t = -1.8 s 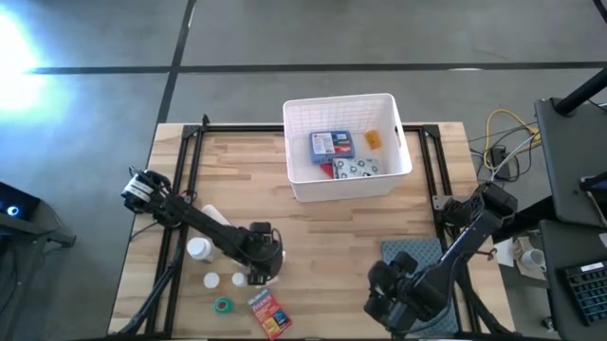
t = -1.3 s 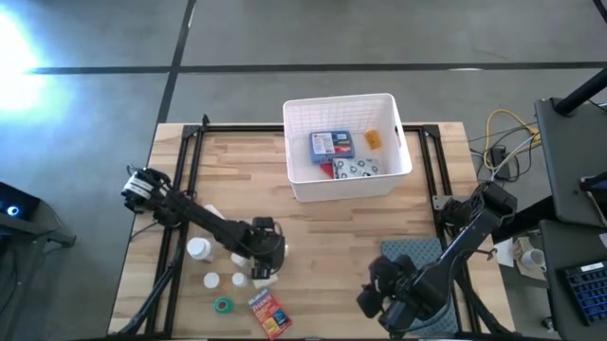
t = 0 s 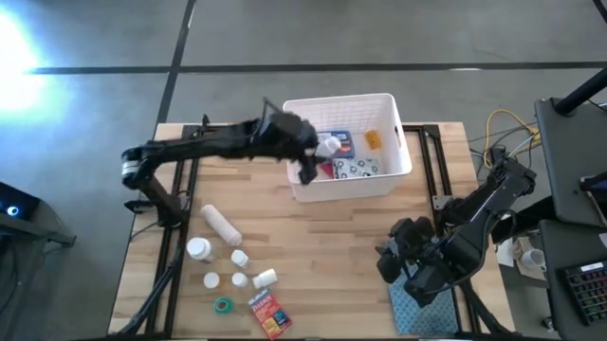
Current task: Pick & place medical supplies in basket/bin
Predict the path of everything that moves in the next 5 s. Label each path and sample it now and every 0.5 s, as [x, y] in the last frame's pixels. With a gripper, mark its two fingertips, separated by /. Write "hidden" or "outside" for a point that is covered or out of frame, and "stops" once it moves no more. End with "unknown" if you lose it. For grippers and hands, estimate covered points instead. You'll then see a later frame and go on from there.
white medicine bottle: [328, 147] [344, 142] [333, 155] [323, 167] [314, 177] stops
small white labelled bottle: [240, 259] [240, 259] [240, 259] [240, 259] [240, 259] [240, 259] [240, 259] [241, 258] [248, 245] [263, 221] [283, 195]
robot's left gripper: [322, 148]/[326, 158] [338, 141]/[340, 150] [333, 145]/[333, 156] [301, 150]/[302, 168] [241, 219]/[240, 236] [237, 246]/[232, 263] [242, 249]/[235, 265] [246, 250]/[239, 266] [253, 242]/[248, 253] [274, 215]/[273, 225] [317, 142]/[319, 154]
robot's right gripper: [377, 247]/[389, 236] [377, 226]/[389, 220] [366, 204]/[379, 200] [360, 219]/[371, 211] [354, 229]/[362, 217] [354, 228]/[362, 217] [354, 228]/[364, 218] [355, 226]/[366, 218] [355, 224]/[366, 217] [355, 224]/[366, 217] [357, 231]/[366, 222]

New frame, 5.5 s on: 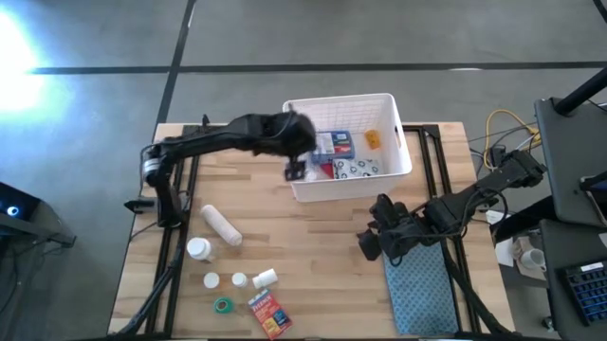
large white pill bottle: [201, 250] [201, 250] [201, 250] [202, 251] [210, 252] [214, 250] [217, 253] [221, 259] [223, 254] [225, 250] [228, 246]
robot's left gripper: [301, 140]/[304, 160] [234, 207]/[229, 227] [196, 237]/[191, 257] [198, 237]/[194, 256] [210, 241]/[206, 260] [211, 238]/[209, 253] [211, 241]/[210, 258] [221, 249]/[220, 267] [219, 239]/[219, 253] [213, 232]/[214, 247] [220, 234]/[217, 255]

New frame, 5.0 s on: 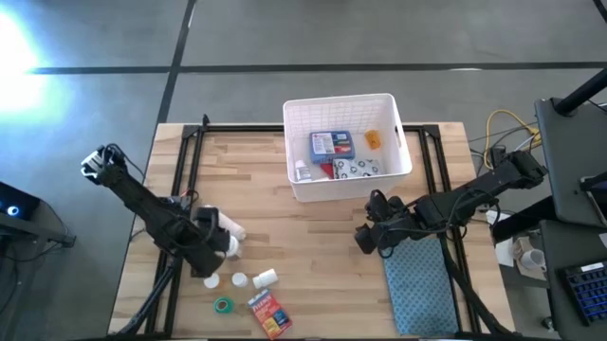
large white pill bottle: [228, 246] [227, 247] [226, 248] [235, 236] [246, 221] [257, 206] [302, 162] [324, 163] [333, 175] stops
robot's left gripper: [220, 234]/[217, 255] [233, 235]/[230, 256] [232, 237]/[230, 257] [231, 236]/[229, 257] [228, 235]/[225, 254] [253, 193]/[255, 215] [310, 121]/[316, 141] [308, 131]/[313, 154] [263, 200]/[271, 223] [233, 267]/[237, 289] [233, 265]/[236, 288]
robot's right gripper: [357, 228]/[366, 219] [356, 229]/[365, 220] [356, 230]/[365, 220] [356, 229]/[365, 220] [355, 229]/[365, 219] [355, 230]/[363, 219] [353, 233]/[361, 222] [357, 241]/[364, 230] [362, 253]/[366, 239] [357, 289]/[358, 273] [350, 291]/[352, 276]

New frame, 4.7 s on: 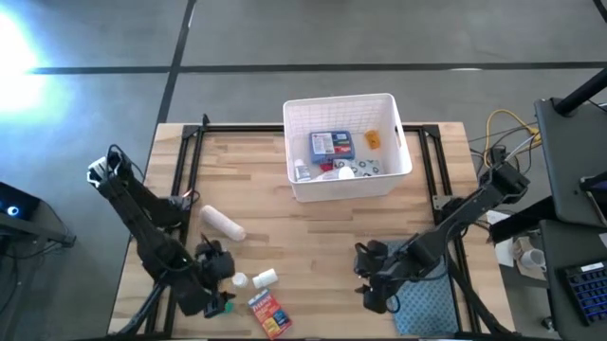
small white bottle: [240, 280] [240, 280] [240, 280] [240, 278] [244, 271] [280, 200] [295, 161] [298, 147] stops
robot's left gripper: [233, 273]/[236, 296] [236, 264]/[239, 286] [242, 271]/[244, 292] [241, 267]/[243, 287] [246, 265]/[248, 276] [278, 206]/[281, 218] [304, 117]/[313, 128] [268, 169]/[272, 192] [217, 241]/[221, 263] [215, 275]/[218, 296] [211, 269]/[211, 290]
robot's right gripper: [356, 290]/[358, 275] [349, 291]/[352, 276] [346, 286]/[349, 272] [344, 282]/[347, 268] [344, 282]/[347, 268] [343, 281]/[347, 267] [342, 280]/[347, 267] [342, 279]/[347, 266] [338, 272]/[342, 258] stops

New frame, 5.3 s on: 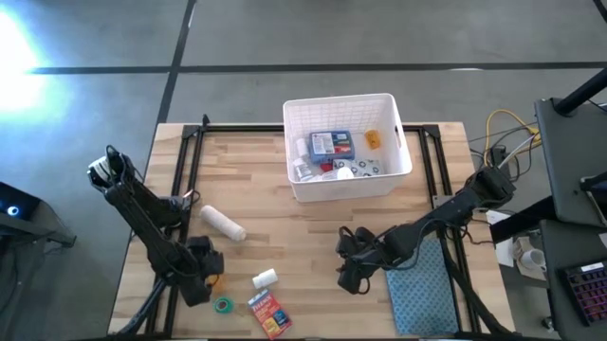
orange pill bottle with white cap: [212, 279] hidden hidden hidden hidden hidden [262, 202] [307, 147] [323, 166] stops
robot's left gripper: [211, 264]/[211, 285] [217, 267]/[207, 288] [220, 267]/[203, 280] [220, 265]/[205, 277] [219, 269]/[209, 278] [213, 261]/[209, 274] [261, 201]/[266, 215] [301, 128]/[306, 139] [309, 131]/[316, 148] [272, 177]/[275, 197] [239, 234]/[237, 254]

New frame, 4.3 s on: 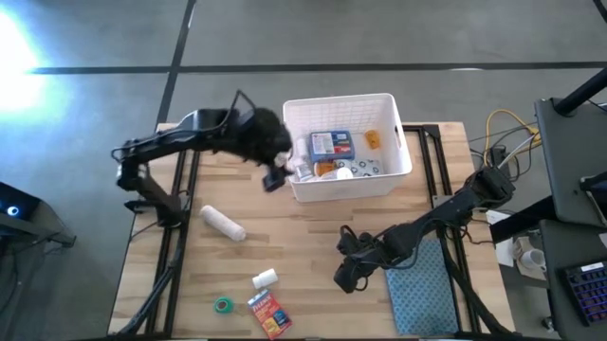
robot's left gripper: [288, 152]/[293, 172] [245, 210]/[246, 229] [235, 266]/[228, 286] [227, 299]/[219, 322] [223, 302]/[220, 325] [221, 290]/[221, 312] [224, 291]/[224, 312] [223, 290]/[224, 311] [222, 285]/[223, 304] [233, 257]/[233, 276] [298, 144]/[302, 158]
robot's right gripper: [337, 272]/[344, 262] [337, 273]/[343, 262] [329, 280]/[333, 267] [327, 289]/[331, 275] [327, 294]/[330, 280] [327, 292]/[330, 278] [327, 292]/[330, 278] [329, 291]/[332, 277] [329, 291]/[332, 277] [342, 284]/[346, 270] [353, 287]/[361, 274]

